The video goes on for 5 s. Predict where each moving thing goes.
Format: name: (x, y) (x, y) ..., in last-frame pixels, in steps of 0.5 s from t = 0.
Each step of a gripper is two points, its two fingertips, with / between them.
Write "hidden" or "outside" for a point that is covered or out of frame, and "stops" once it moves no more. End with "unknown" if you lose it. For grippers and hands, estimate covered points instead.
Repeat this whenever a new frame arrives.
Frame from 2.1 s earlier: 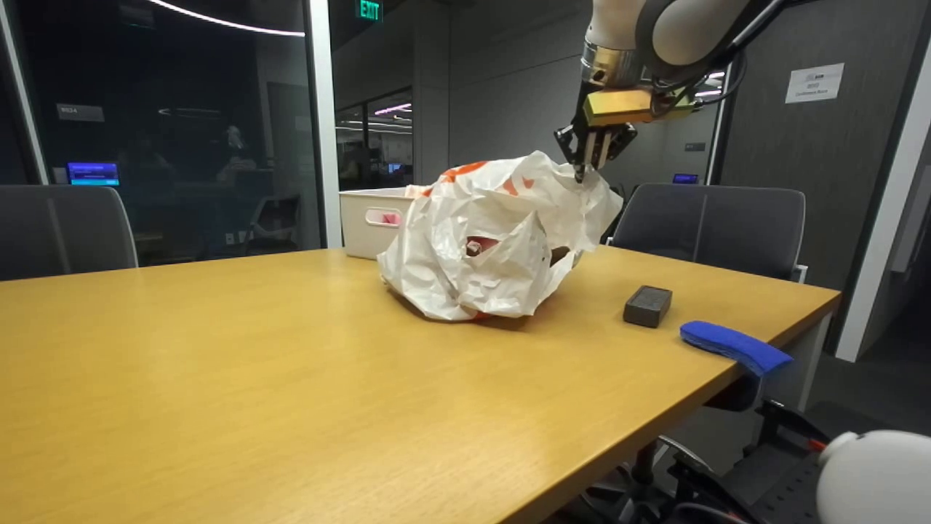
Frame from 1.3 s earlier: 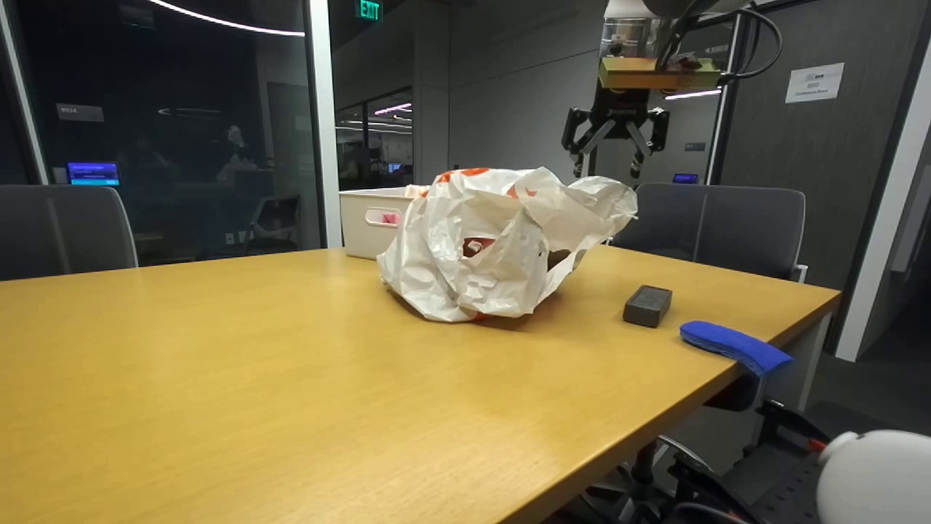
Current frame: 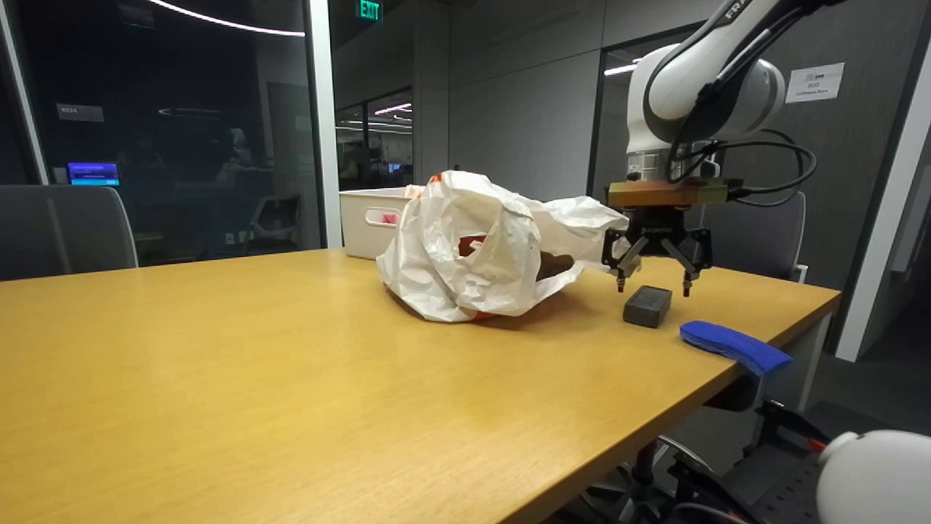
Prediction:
black rectangular eraser: (647, 306) (647, 306) (652, 294) (657, 274) (659, 242) (651, 213) (654, 181) (601, 215) (582, 220) (573, 219) (556, 229)
gripper: (683, 295)/(624, 291) (674, 315)/(620, 308) (656, 313)/(624, 308) (677, 282)/(643, 281) (673, 244)/(642, 238) (655, 227)/(631, 223) (653, 196)/(638, 191) (612, 224)/(597, 223) (570, 233)/(550, 237) (593, 224)/(572, 228) (557, 236)/(537, 240)

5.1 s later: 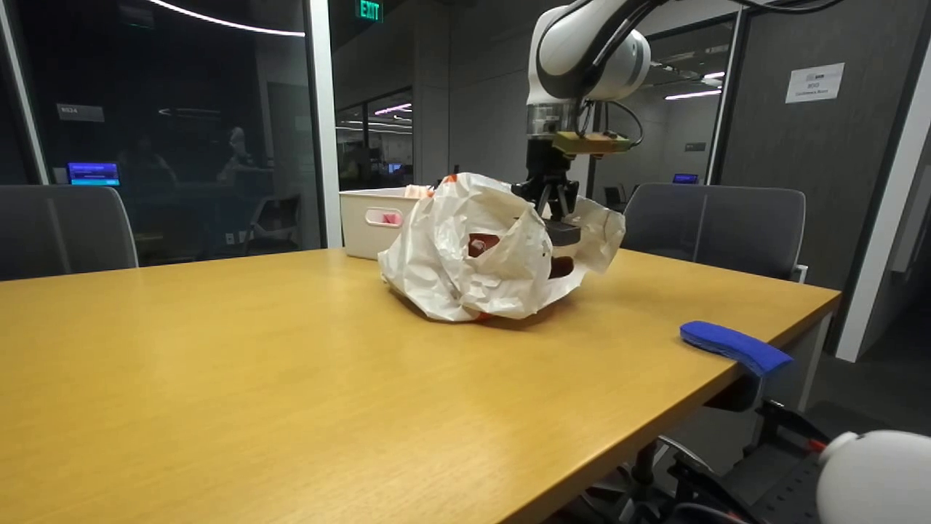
black rectangular eraser: (554, 230) (550, 264) stops
gripper: (553, 237)/(533, 241) (560, 232)/(524, 238) (623, 189)/(584, 191) (675, 204)/(632, 209) (677, 204)/(634, 209) (714, 234)/(671, 242) (743, 292)/(699, 300) (708, 294)/(665, 300) (725, 317)/(682, 324) (741, 334)/(700, 340) (733, 342)/(715, 344)

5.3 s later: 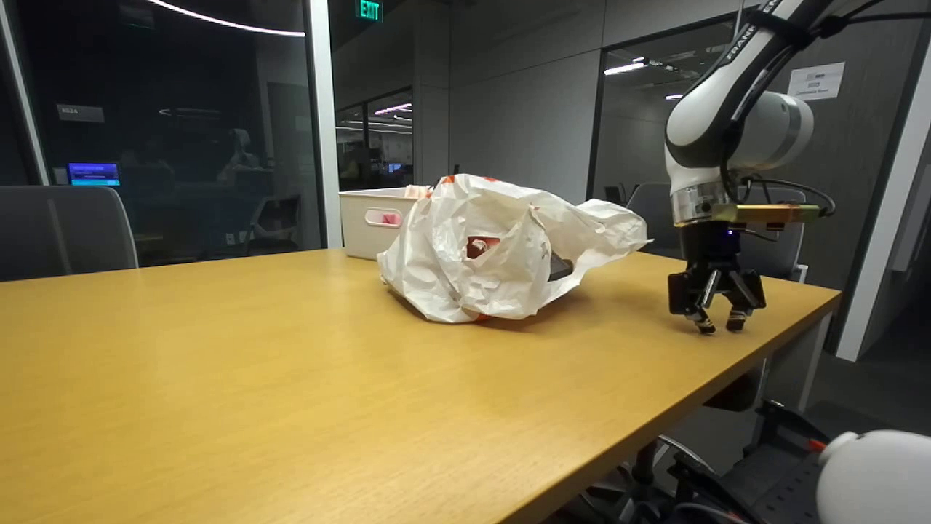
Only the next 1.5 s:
gripper: (736, 339)/(710, 342) (724, 296)/(680, 300) (746, 236)/(701, 236) (718, 201)/(685, 199)

